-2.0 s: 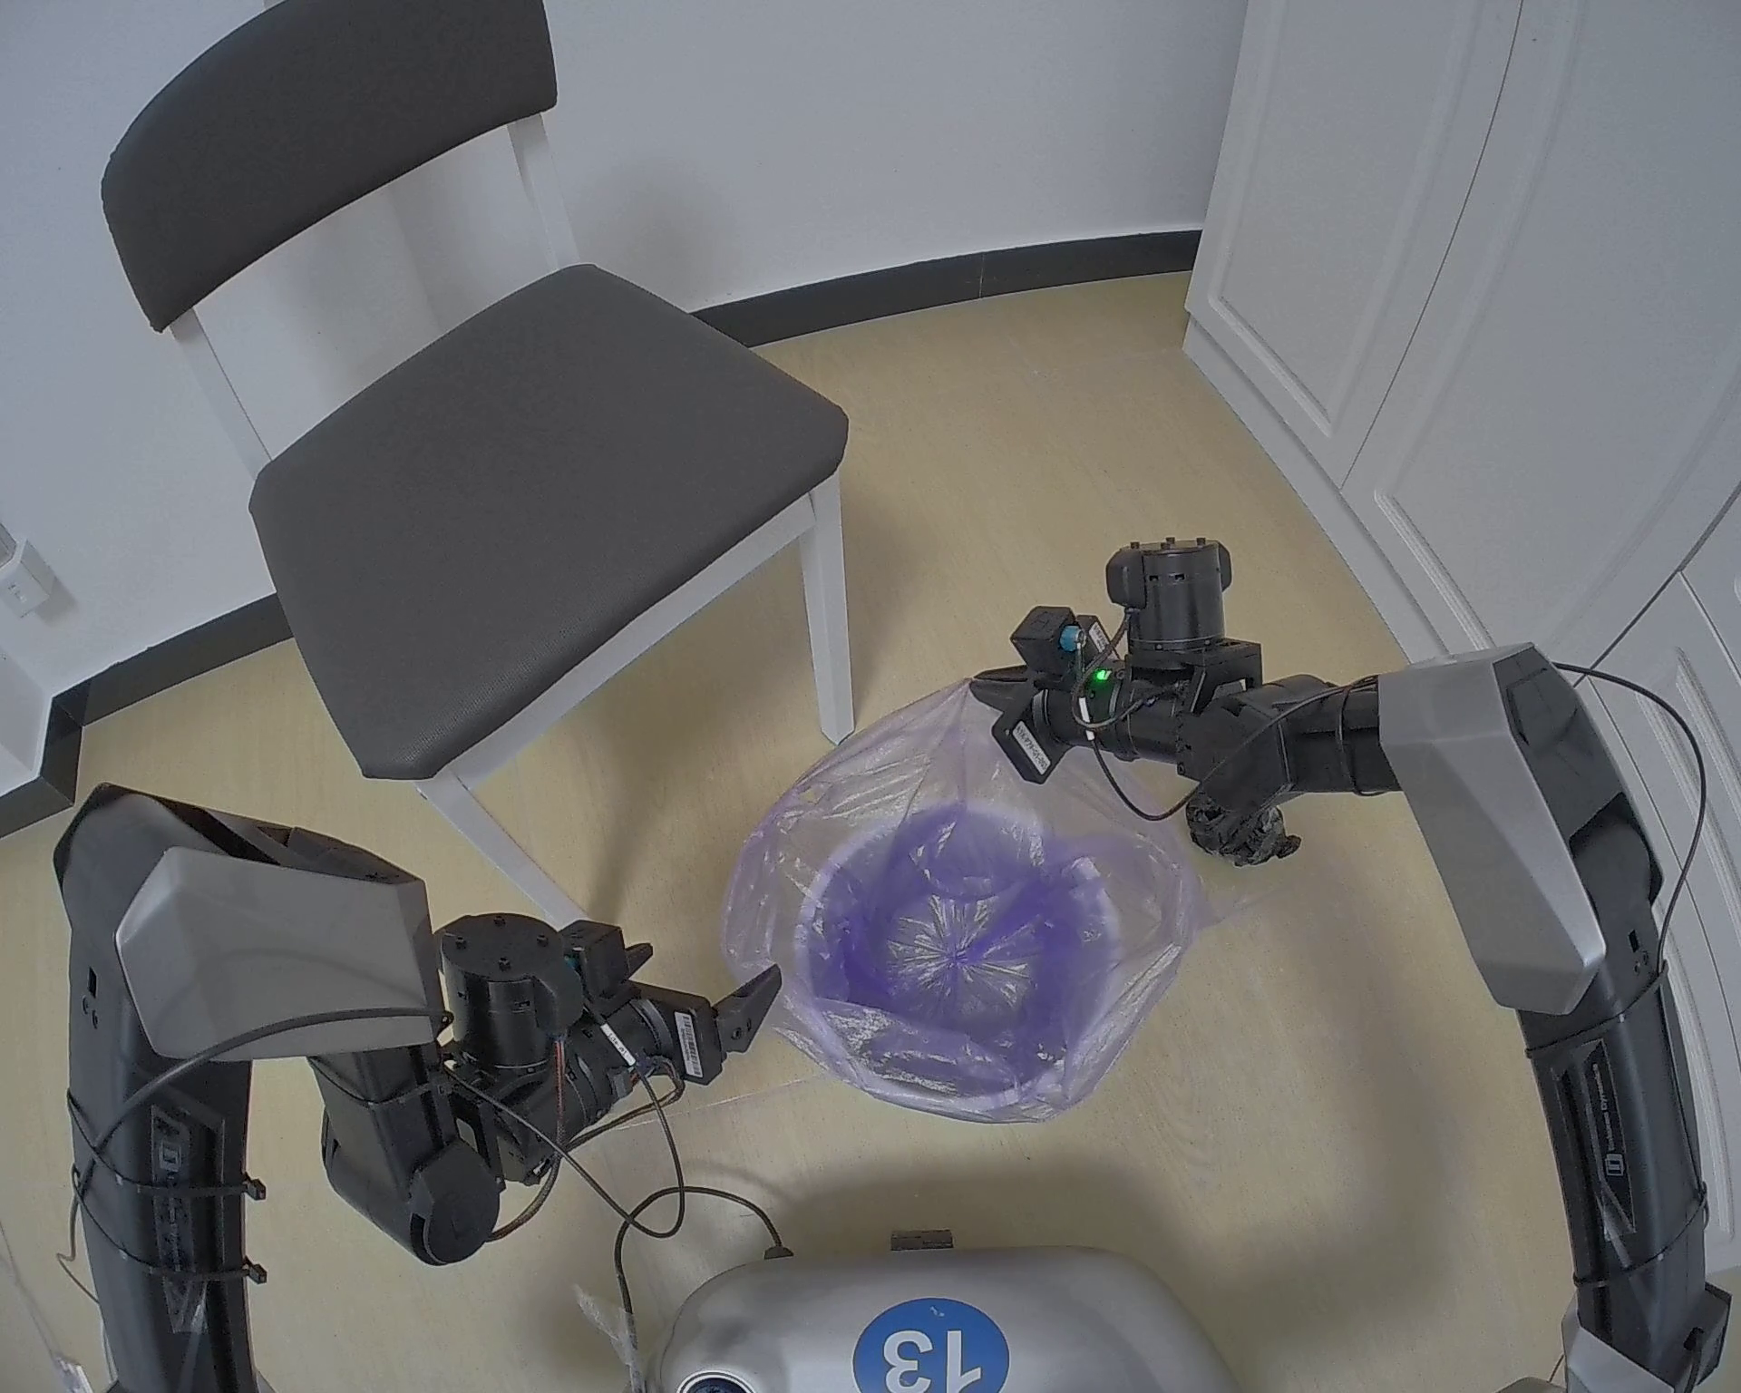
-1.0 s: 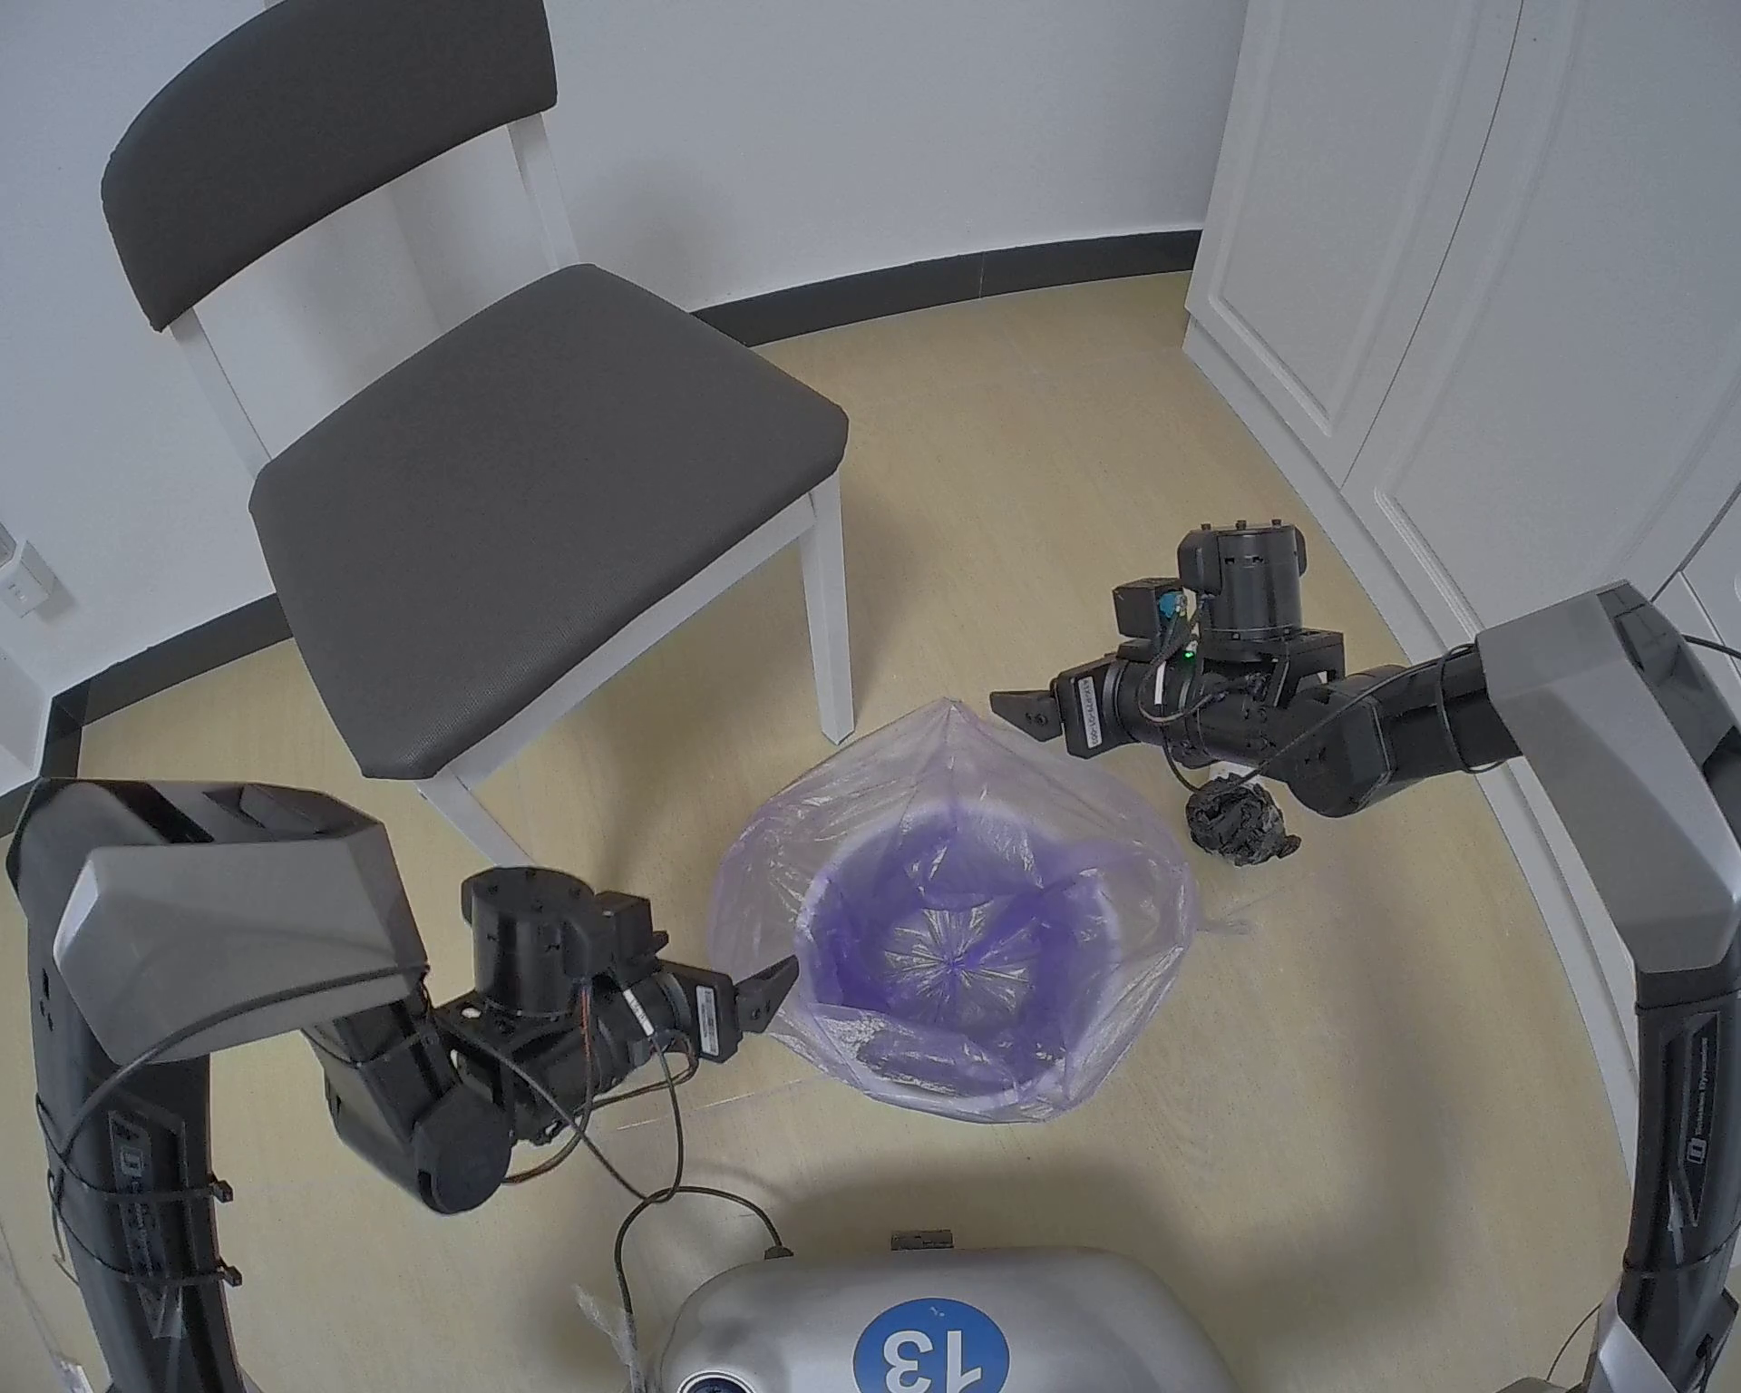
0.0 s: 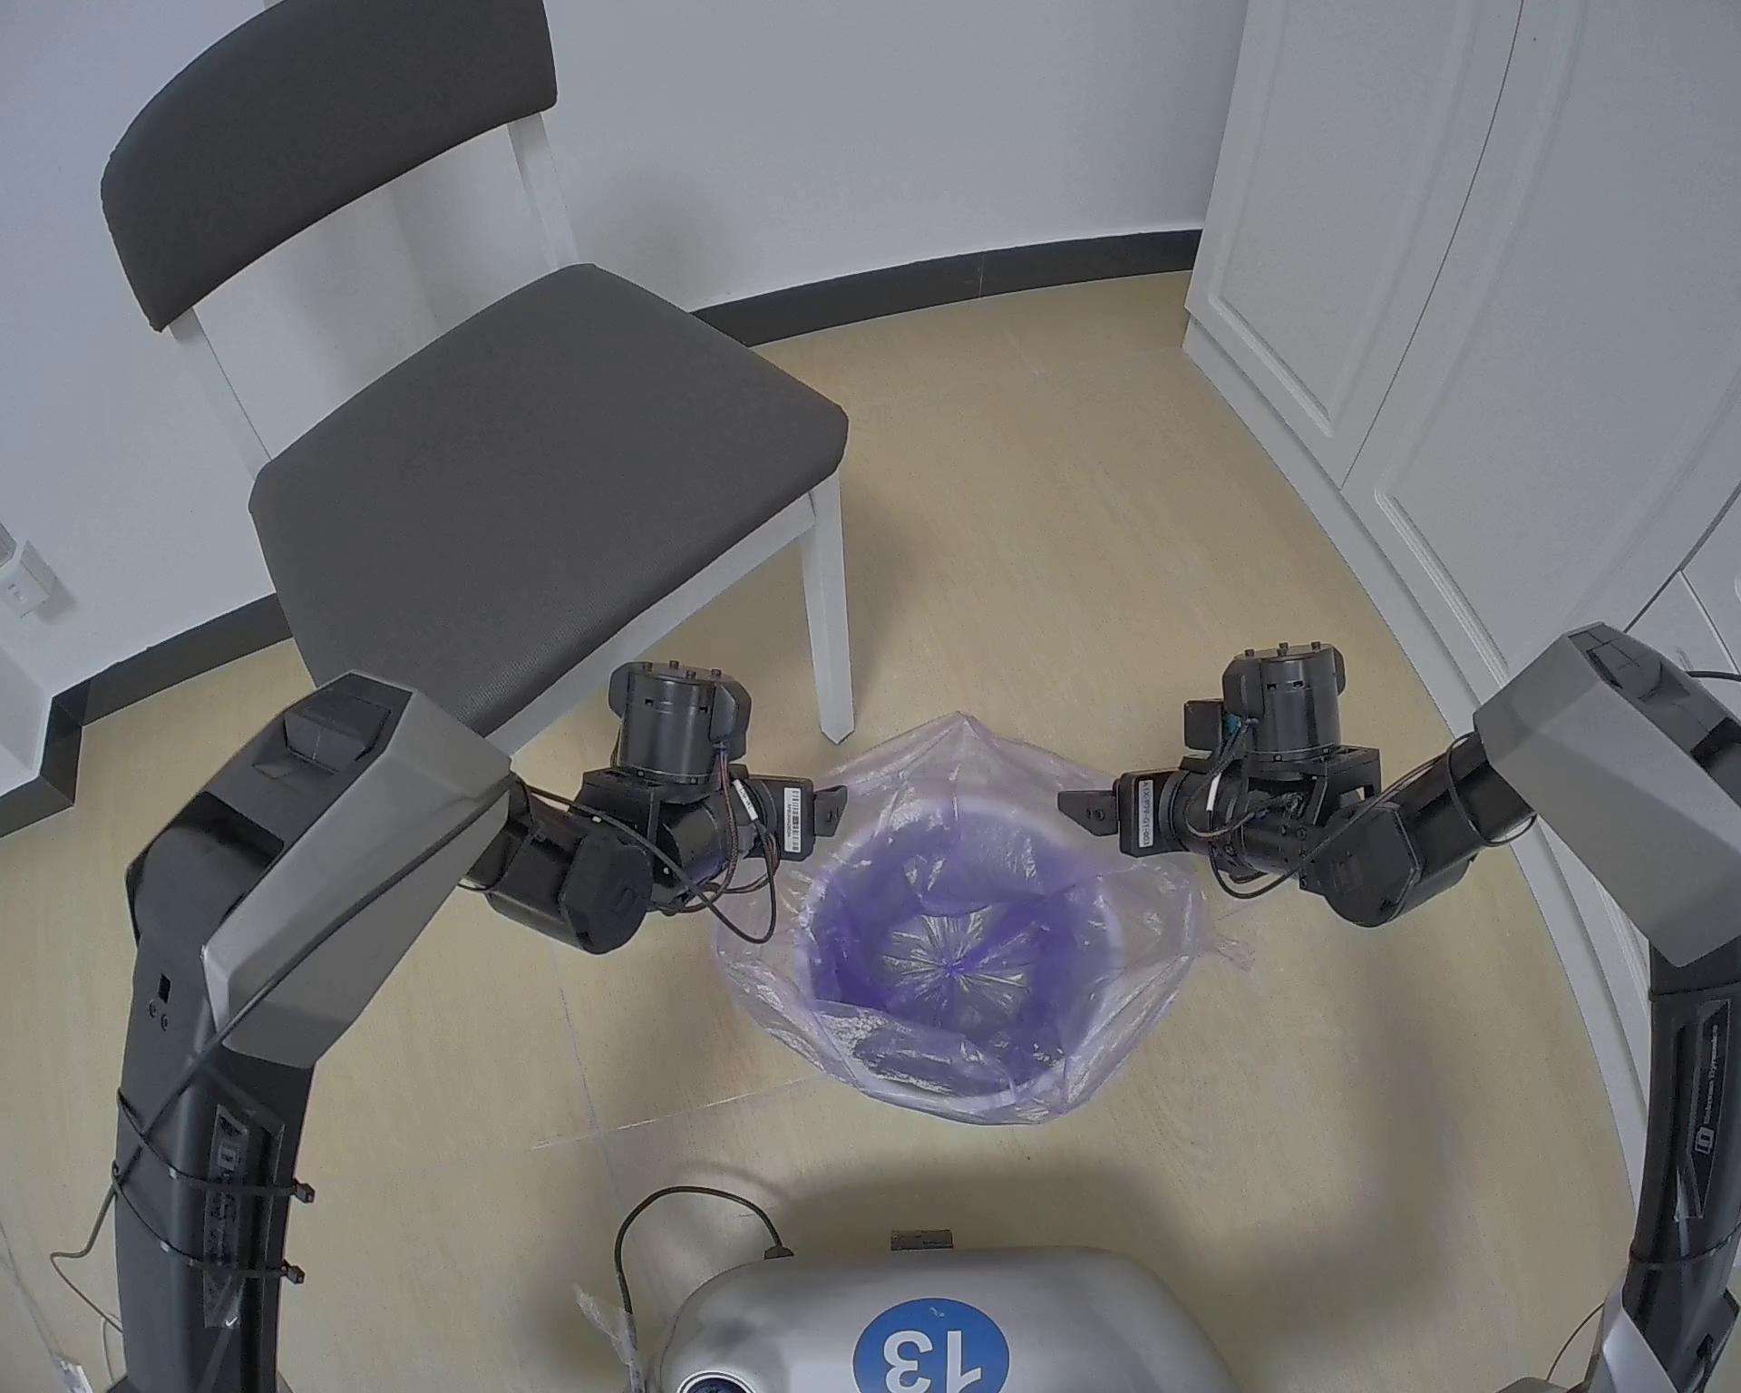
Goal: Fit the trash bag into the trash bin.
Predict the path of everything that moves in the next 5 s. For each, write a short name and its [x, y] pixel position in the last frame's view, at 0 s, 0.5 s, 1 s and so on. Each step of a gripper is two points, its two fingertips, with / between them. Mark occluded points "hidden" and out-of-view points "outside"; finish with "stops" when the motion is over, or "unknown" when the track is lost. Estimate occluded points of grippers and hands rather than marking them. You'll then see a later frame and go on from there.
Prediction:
purple translucent trash bag: [958, 928] [954, 943] [950, 957] [950, 961] stops
robot's left gripper: [718, 785]/[837, 797] [705, 788]/[821, 802] [686, 818]/[800, 833] [660, 817]/[781, 833] [634, 892]/[756, 917] [654, 937]/[766, 963] [662, 936]/[771, 963] [625, 941]/[740, 968] [541, 975]/[666, 1008] [485, 966]/[613, 1001] [436, 944]/[567, 973]
robot's right gripper: [1066, 796]/[1175, 785] [1075, 810]/[1177, 800] [1080, 836]/[1178, 826] [1125, 838]/[1226, 815] [1142, 918]/[1243, 877] [1113, 972]/[1207, 932] [1100, 948]/[1192, 912] [1149, 998]/[1240, 951] [1197, 957]/[1295, 896] [1079, 878]/[1169, 777] [976, 914]/[1045, 799]

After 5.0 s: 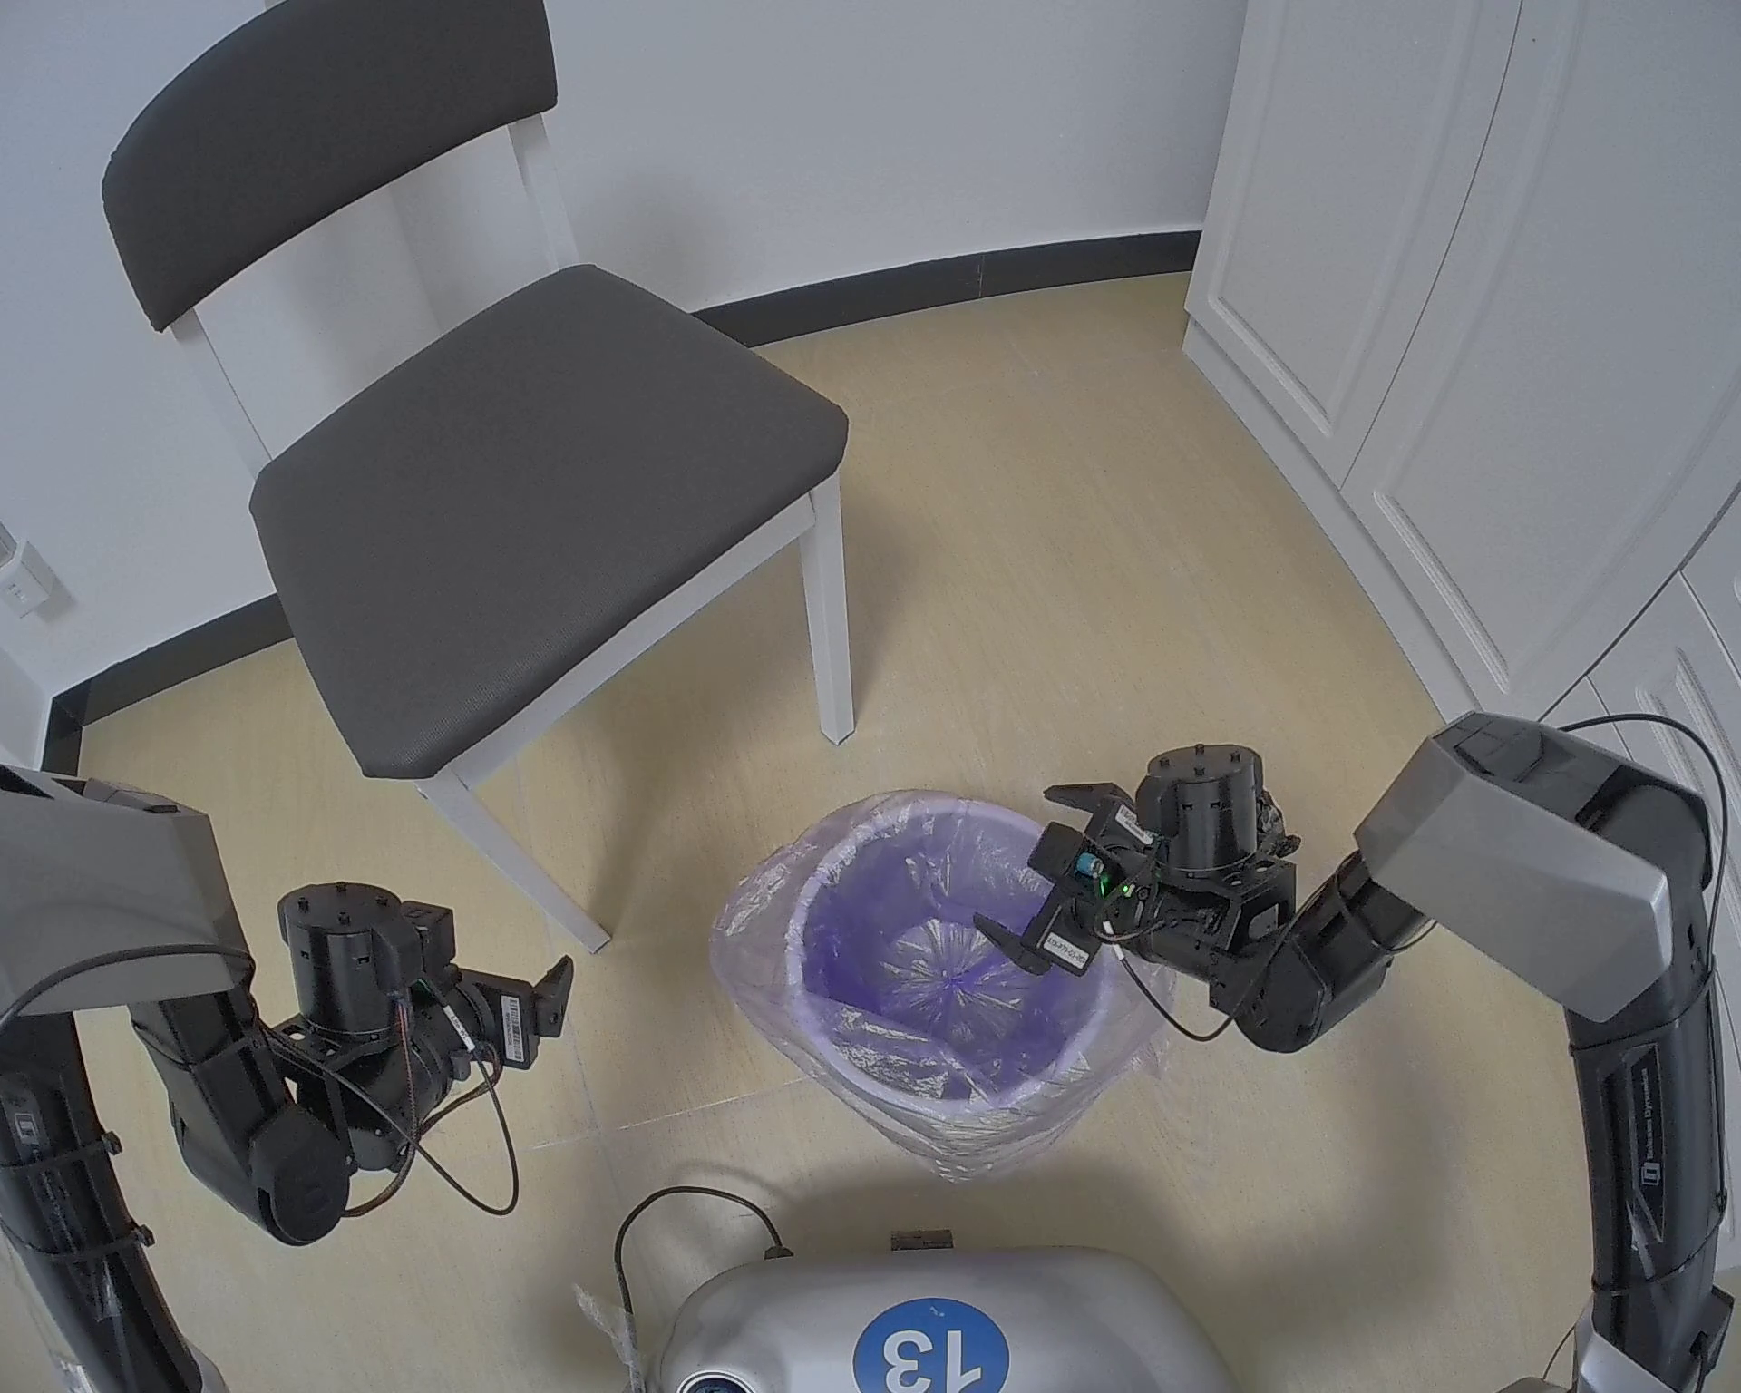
robot's left gripper: [436, 944]/[567, 973] [435, 946]/[567, 980] [428, 945]/[560, 979] [424, 947]/[556, 981] [419, 947]/[551, 981] [414, 944]/[547, 979] [408, 938]/[541, 972] [407, 936]/[540, 970] [407, 936]/[540, 970] [385, 911]/[519, 943] [326, 922]/[462, 955]
robot's right gripper: [976, 914]/[1045, 799] [971, 906]/[1044, 798] [1015, 824]/[1100, 722] [976, 845]/[1076, 781] [985, 801]/[1083, 756] [962, 869]/[1054, 805] [1014, 840]/[1104, 782] [1045, 812]/[1135, 760] [1048, 821]/[1136, 771] [1048, 795]/[1139, 737] [1041, 799]/[1133, 728]

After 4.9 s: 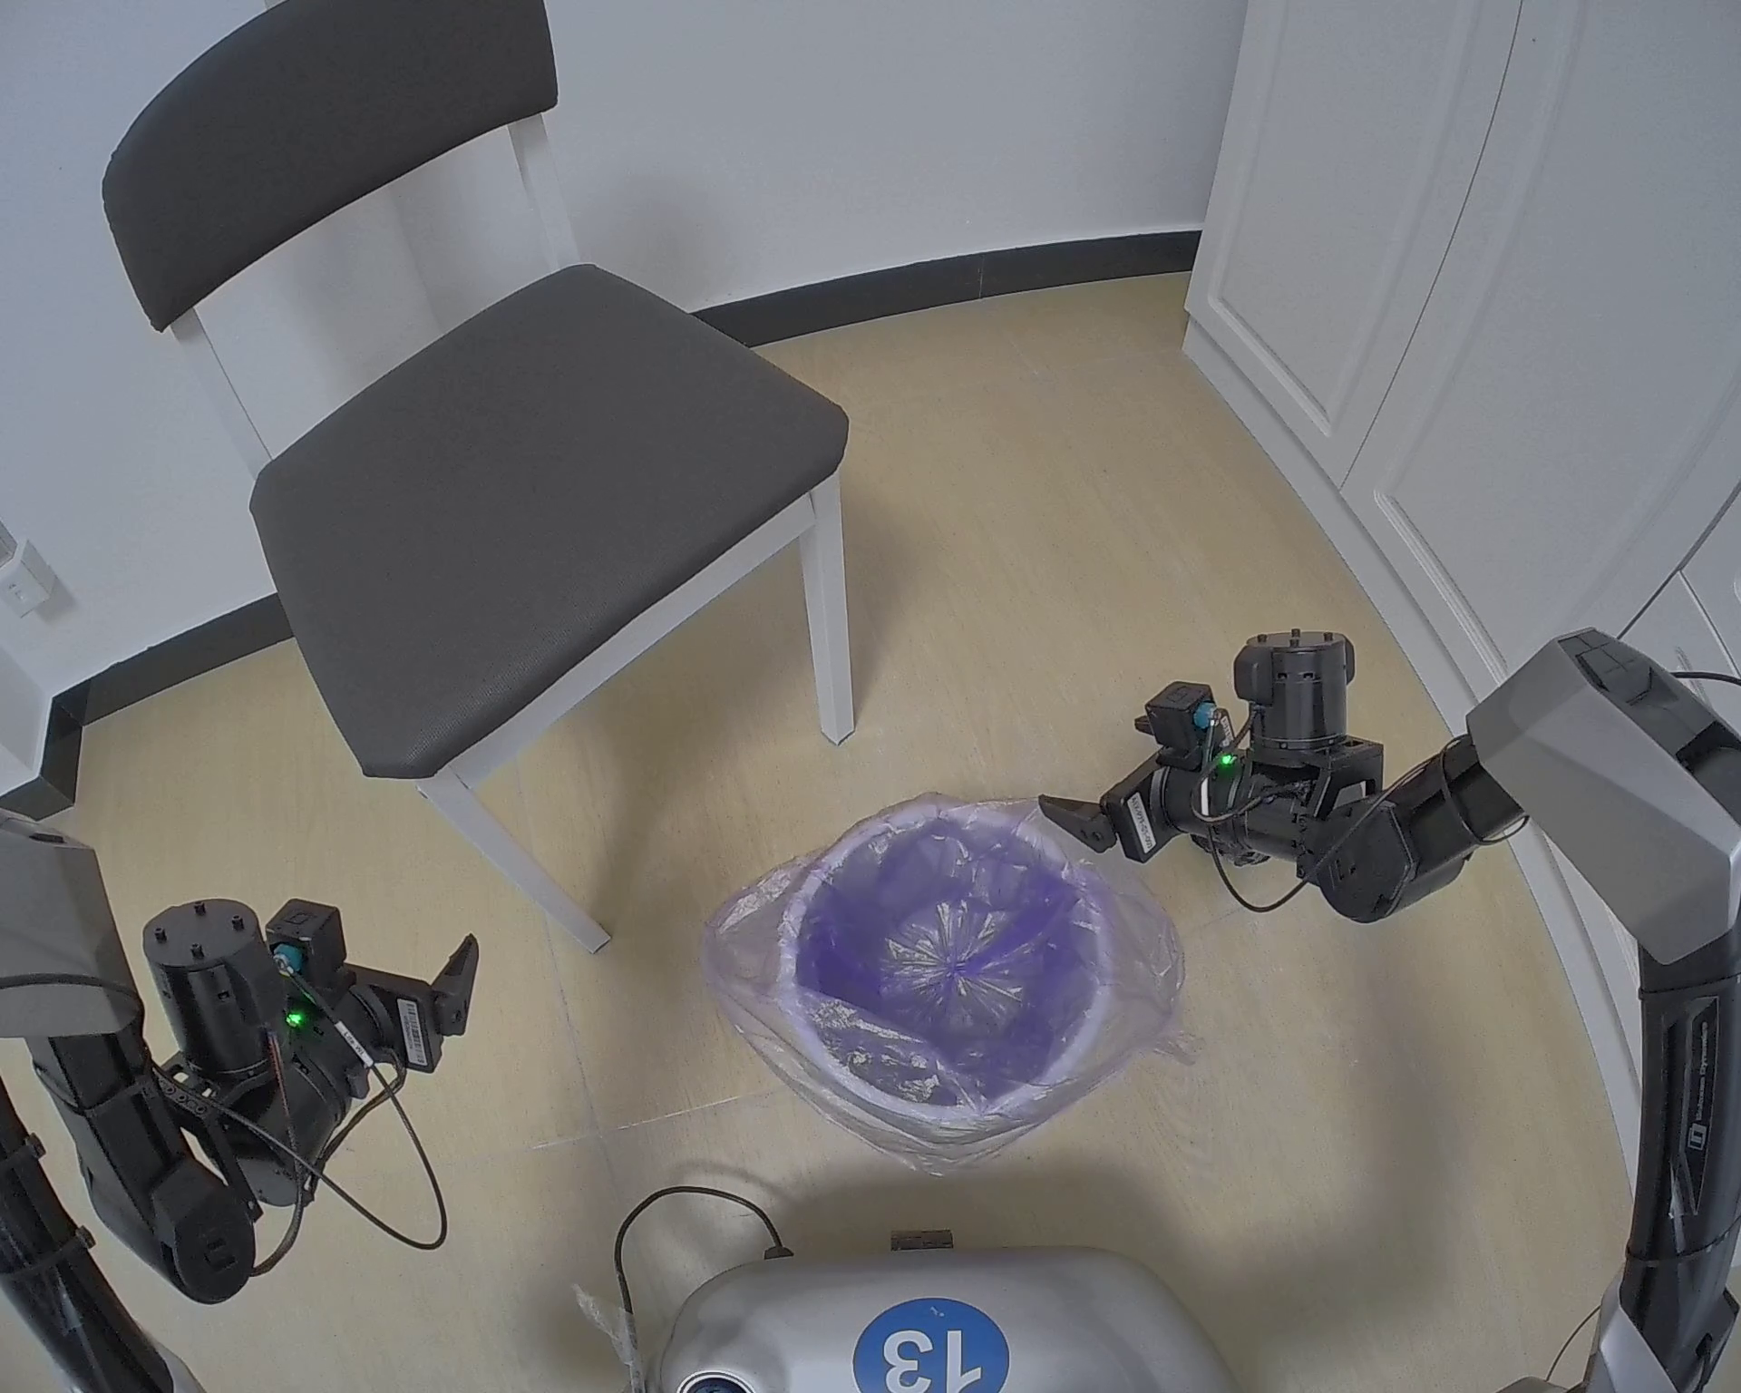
robot's left gripper: [333, 921]/[469, 954] [316, 923]/[454, 956] [317, 923]/[454, 957] [316, 922]/[453, 955] [304, 920]/[443, 953] stops
robot's right gripper: [1043, 796]/[1136, 725] [1052, 820]/[1139, 755] [1061, 840]/[1145, 780] [1076, 815]/[1163, 755] [1000, 843]/[1092, 753] [872, 938]/[960, 854] [849, 999]/[931, 932] [855, 1038]/[920, 981] [873, 1045]/[877, 1041] [854, 1081]/[858, 1076] [869, 1089]/[872, 1084]

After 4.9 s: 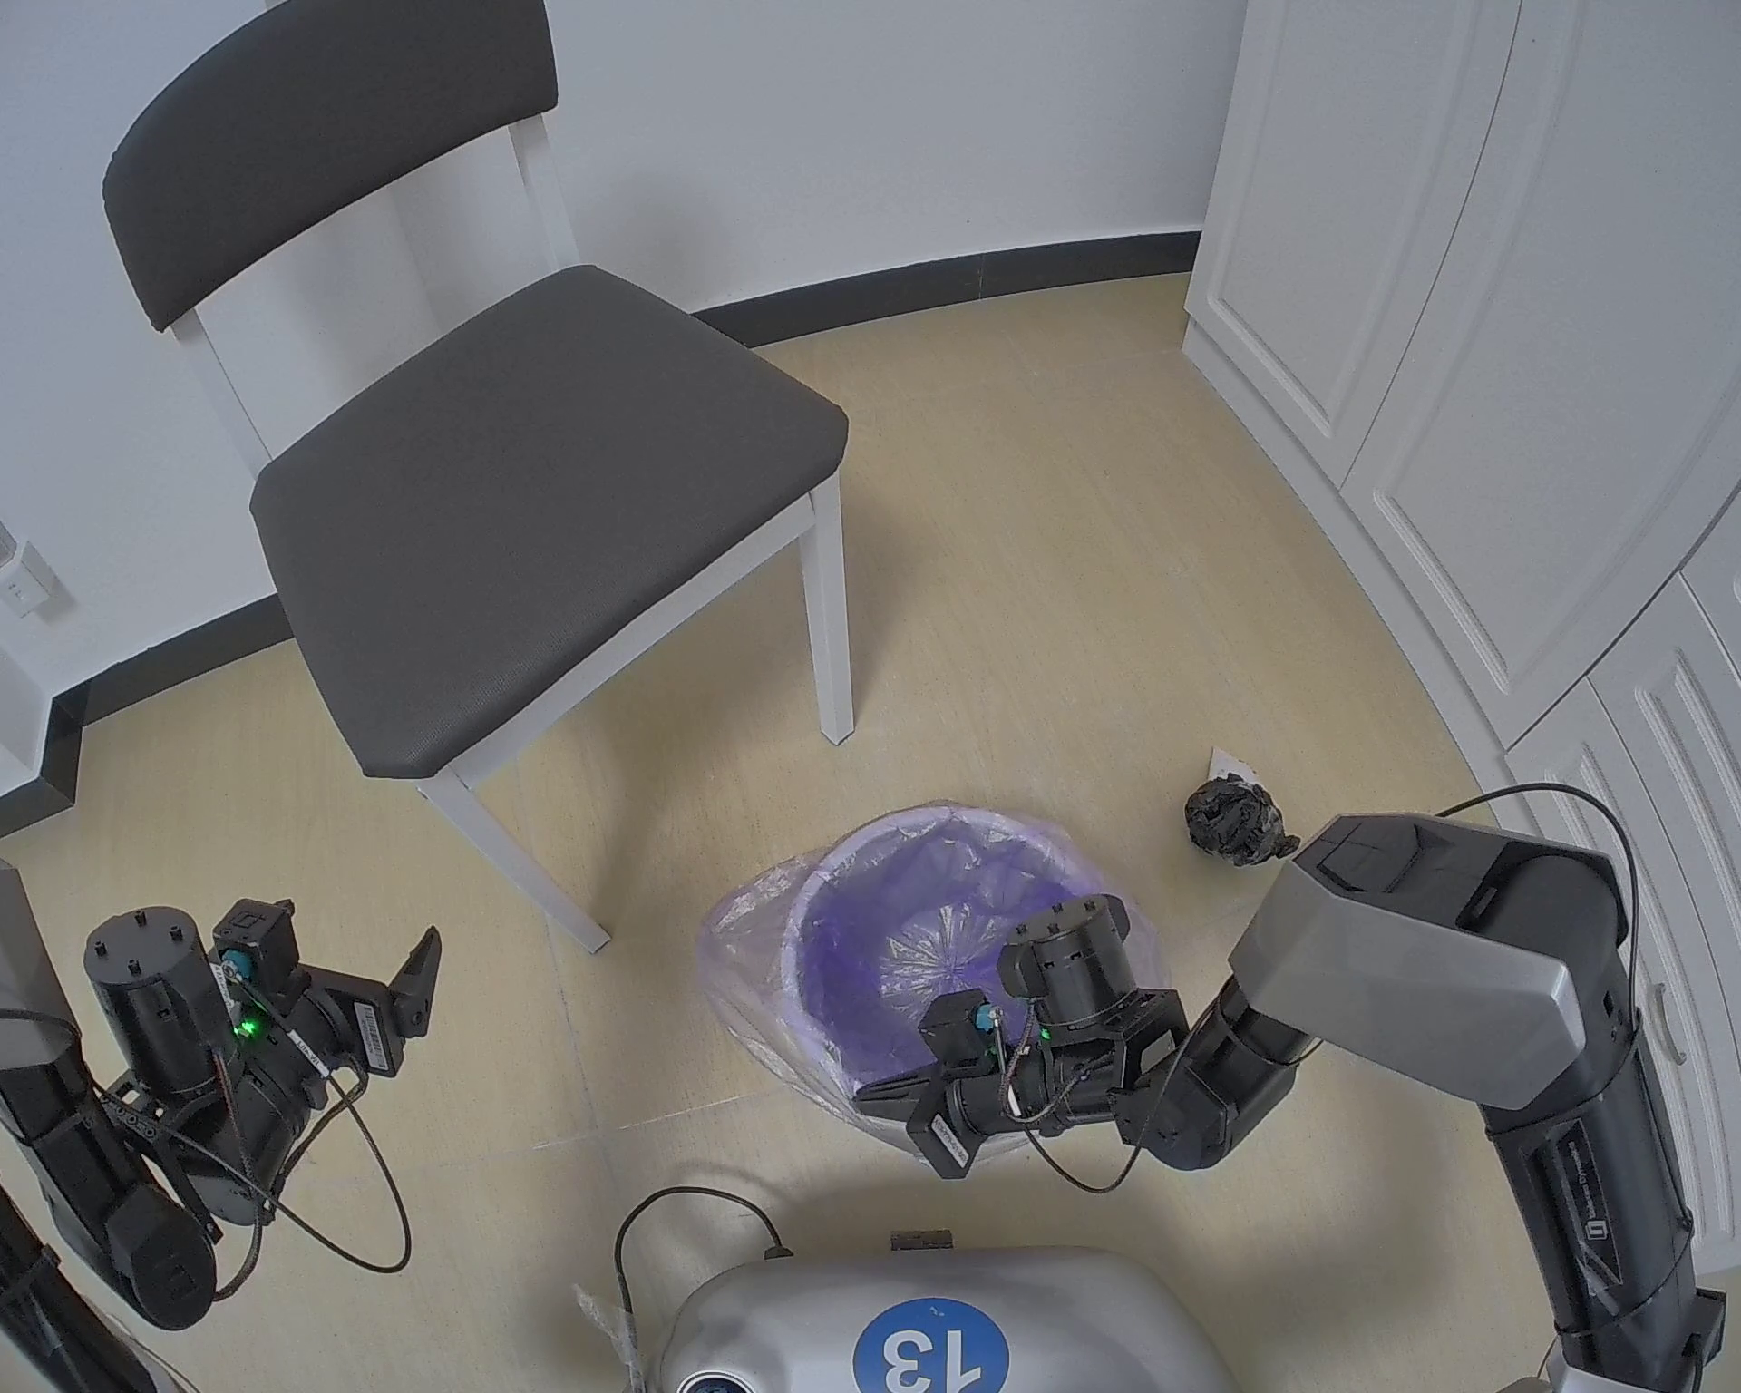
robot's left gripper: [298, 913]/[436, 946] [297, 913]/[436, 945] [293, 909]/[432, 942] [287, 899]/[427, 931] [309, 892]/[454, 940] [395, 898]/[546, 972] [405, 854]/[558, 933] [350, 755]/[511, 823] [253, 665]/[414, 729] [250, 669]/[411, 739] [246, 670]/[407, 744]
robot's right gripper: [861, 1099]/[864, 1094] [896, 1078]/[899, 1073] [890, 1064]/[893, 1058] [866, 1067]/[876, 1047] [893, 1096]/[957, 973] [1093, 865]/[1208, 797] [1342, 735]/[1467, 702] [1445, 666]/[1563, 684] [1438, 462]/[1562, 480] [1436, 498]/[1551, 519] [1385, 576]/[1499, 587]

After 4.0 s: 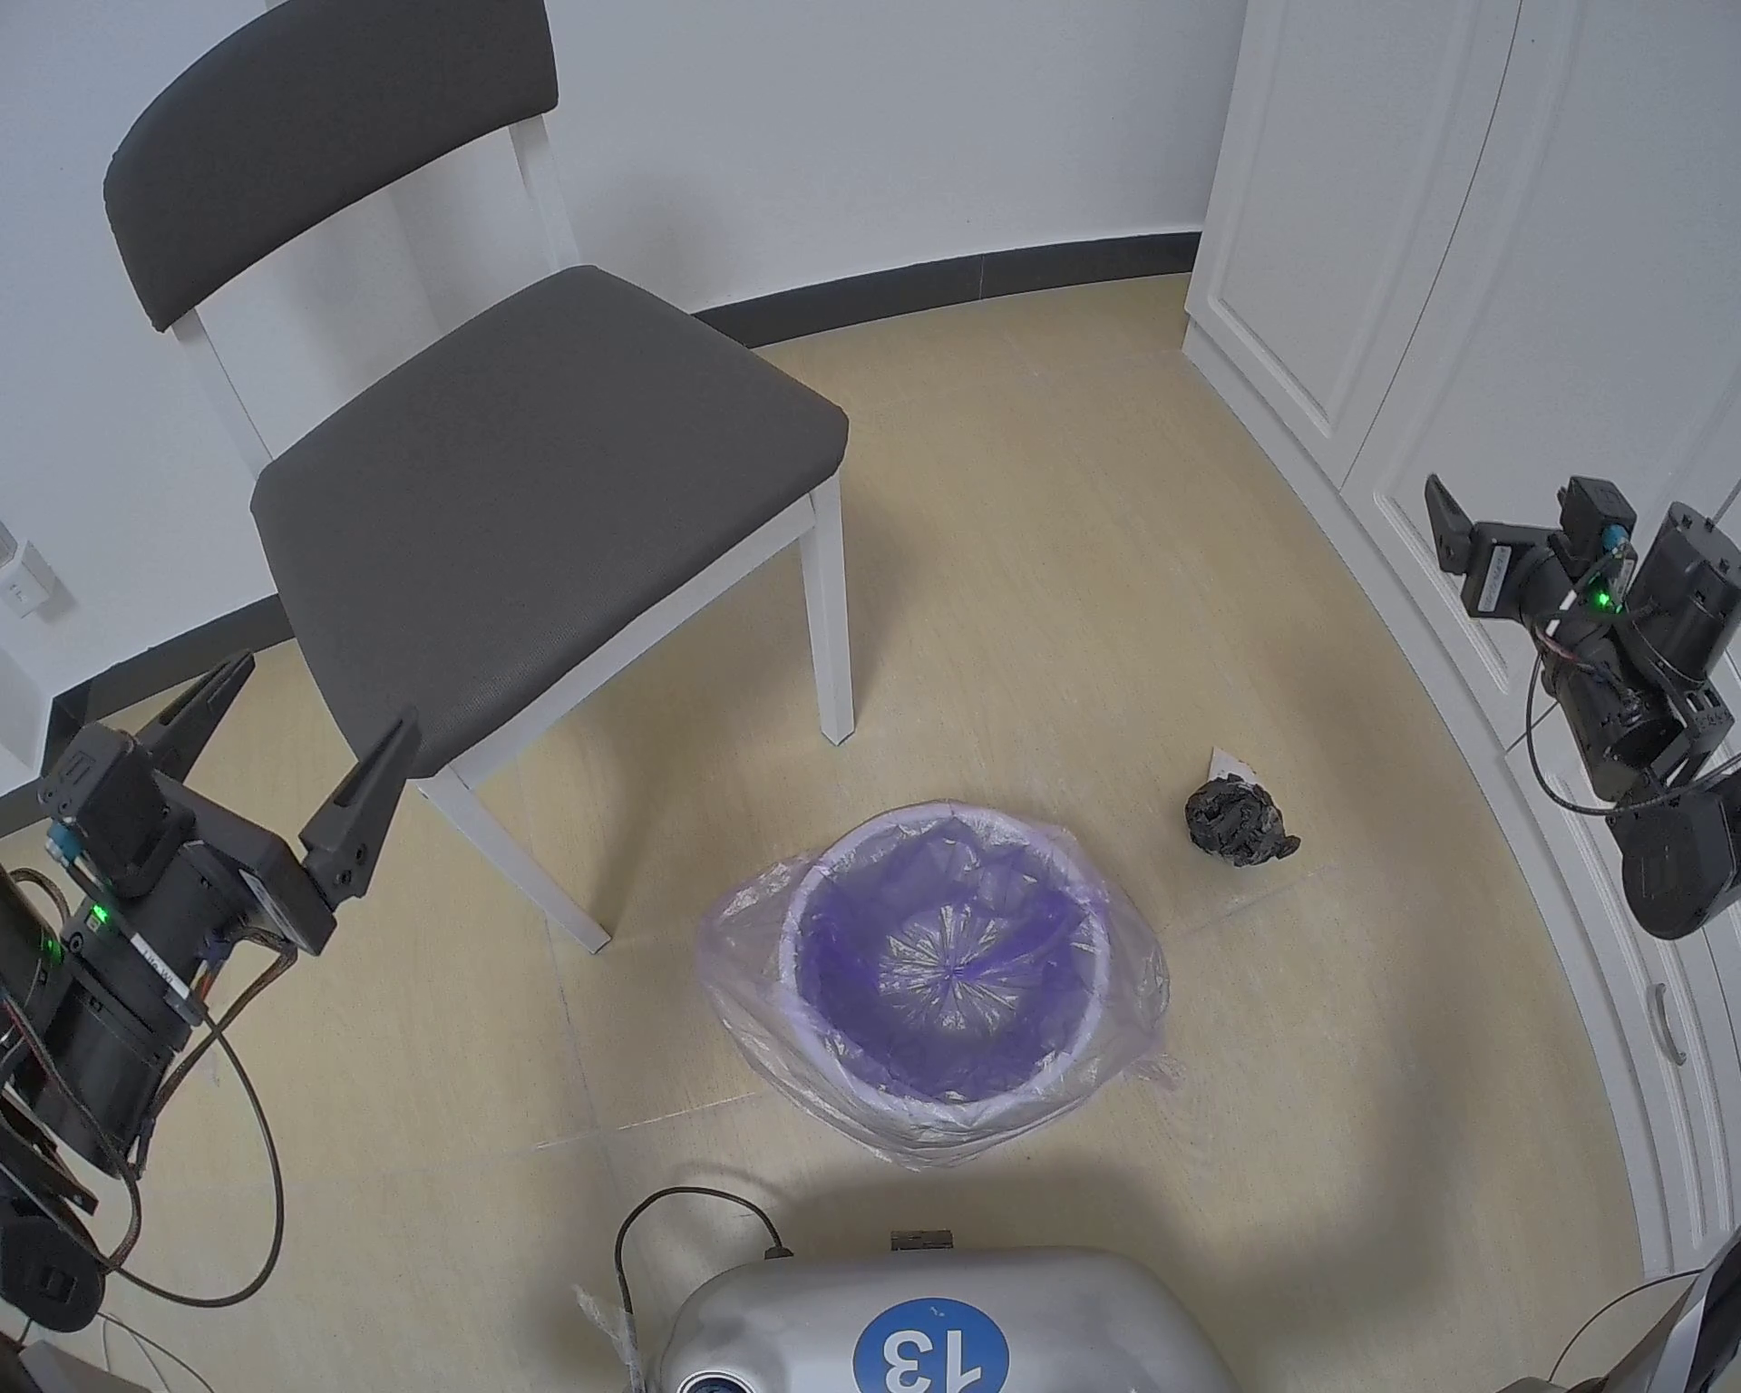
robot's left gripper: [253, 665]/[414, 729] [250, 669]/[411, 739] [246, 670]/[407, 744] [289, 722]/[455, 820] [307, 749]/[473, 854] [329, 773]/[494, 879] [359, 818]/[521, 922] [370, 840]/[531, 946] [380, 855]/[540, 965] [386, 863]/[544, 975] [391, 873]/[550, 987]
robot's right gripper: [1438, 462]/[1562, 480] [1436, 498]/[1551, 519] [1385, 576]/[1499, 587] [1366, 556]/[1482, 558] [1348, 544]/[1468, 542] [1284, 735]/[1390, 687] [1226, 933]/[1300, 845] [1158, 977]/[1200, 895] [1126, 982]/[1157, 919] [1133, 948]/[1135, 945] [1081, 904]/[1084, 900]

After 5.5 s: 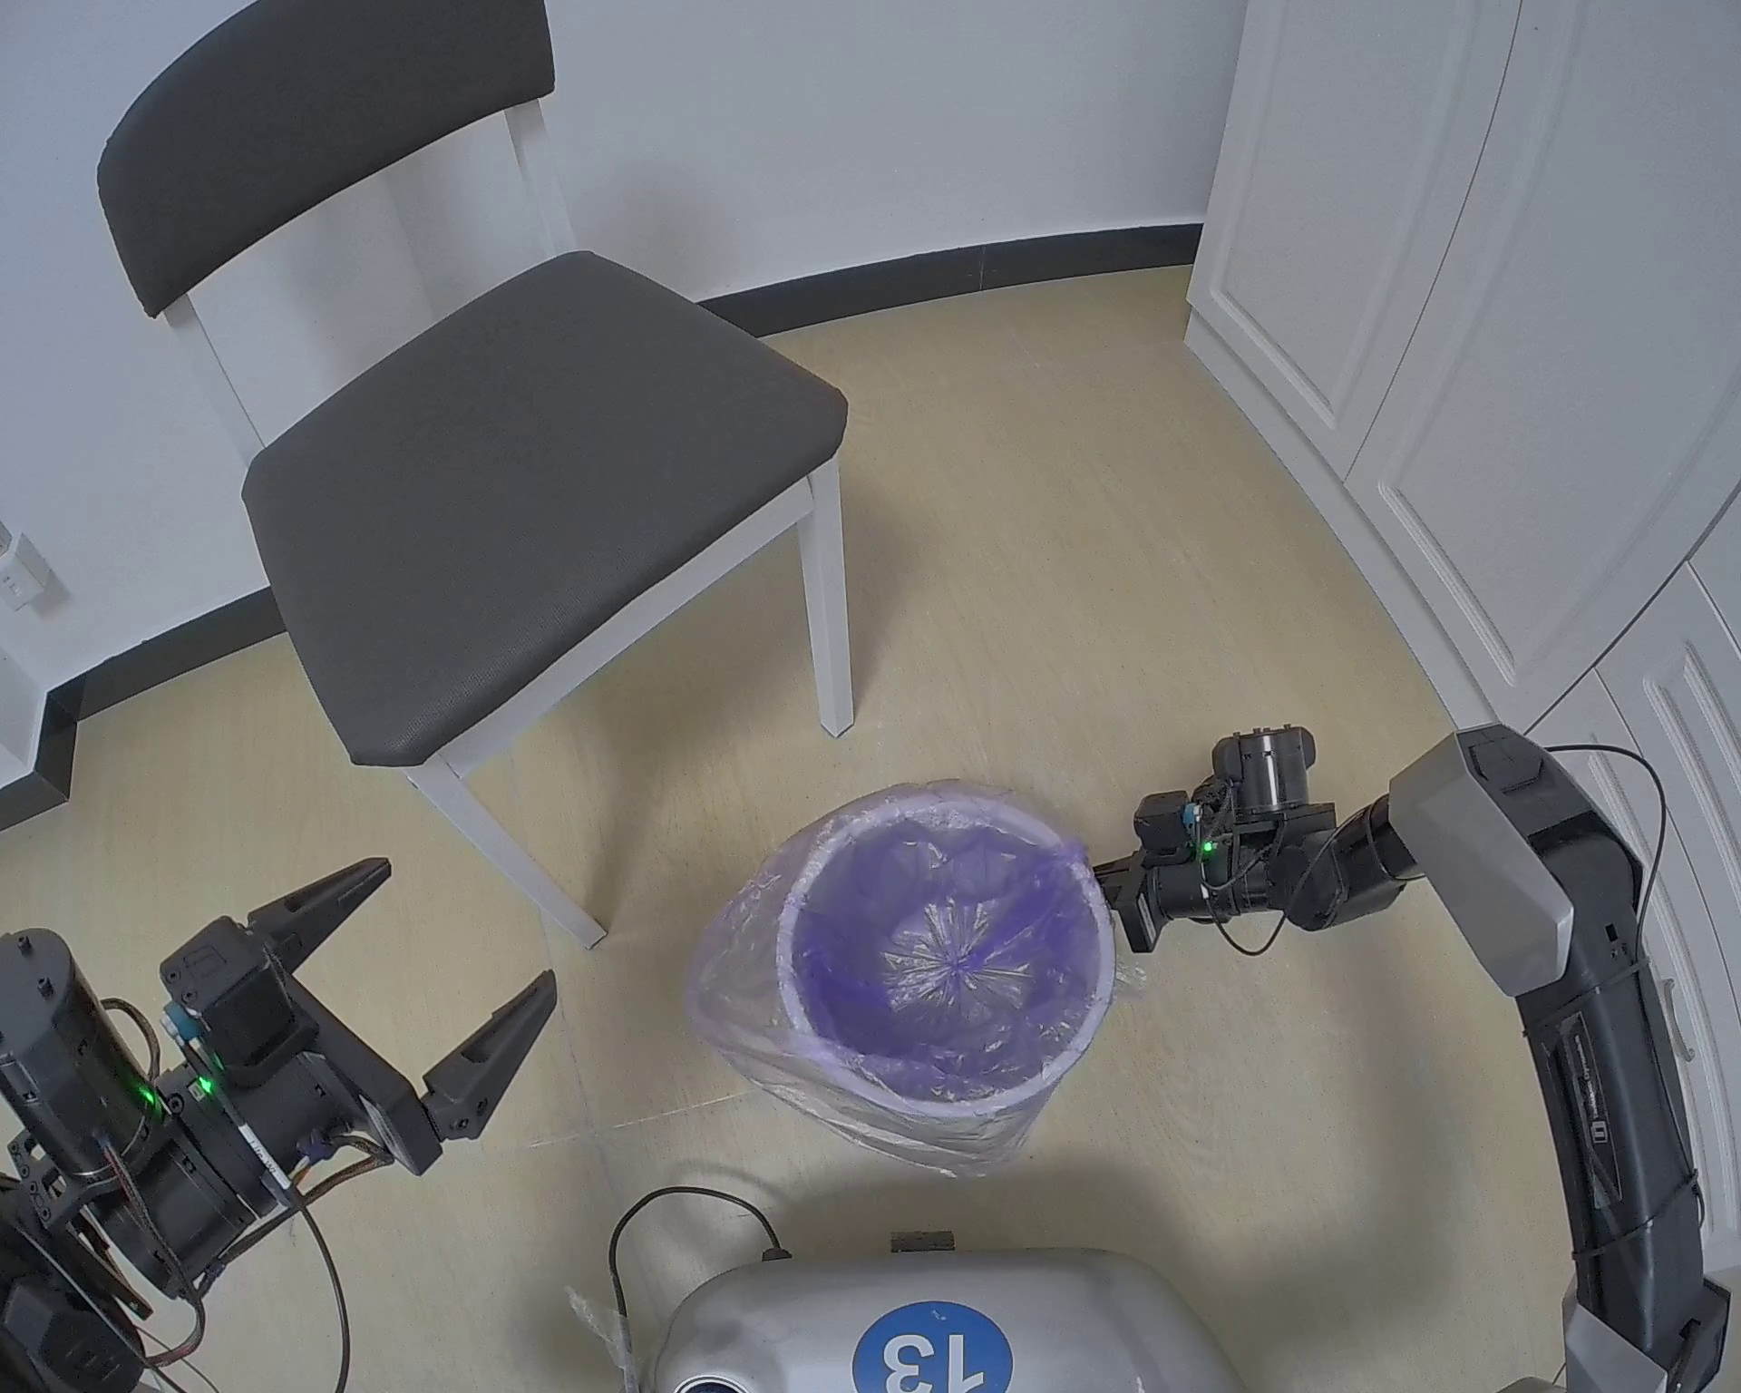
robot's left gripper: [393, 879]/[552, 997] [393, 879]/[552, 997] [392, 879]/[551, 998] [391, 878]/[550, 996] [402, 881]/[560, 1007] [451, 918]/[604, 1063] [449, 903]/[602, 1055] [461, 912]/[611, 1071] [438, 908]/[590, 1085] [417, 897]/[576, 1104] [415, 896]/[574, 1106]
robot's right gripper: [1049, 886]/[1051, 882] [1043, 888]/[1046, 884] [1061, 922]/[1102, 848] [1128, 878]/[1170, 803] [1161, 732]/[1248, 682] [1209, 591]/[1325, 566] [1226, 698]/[1340, 676] [1312, 776]/[1424, 750] [1269, 764]/[1371, 766] [1199, 780]/[1286, 799] [1208, 797]/[1291, 821]

